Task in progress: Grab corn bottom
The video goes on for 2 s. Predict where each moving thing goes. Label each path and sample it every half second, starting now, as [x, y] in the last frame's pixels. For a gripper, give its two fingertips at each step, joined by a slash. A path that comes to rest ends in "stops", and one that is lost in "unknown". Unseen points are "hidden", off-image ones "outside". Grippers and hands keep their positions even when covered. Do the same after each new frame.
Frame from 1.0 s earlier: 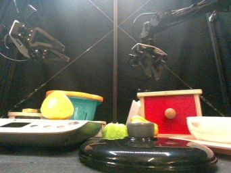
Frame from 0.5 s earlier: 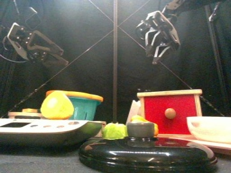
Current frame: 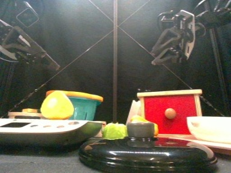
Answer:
robot's left gripper: [56, 60]/[41, 49] [60, 76]/[49, 62] [60, 90]/[50, 78] [62, 103]/[54, 93] [67, 110]/[60, 102]
robot's right gripper: [154, 46]/[156, 61] [163, 50]/[158, 63] [159, 51]/[153, 63] [158, 54]/[153, 64] [158, 54]/[153, 64]

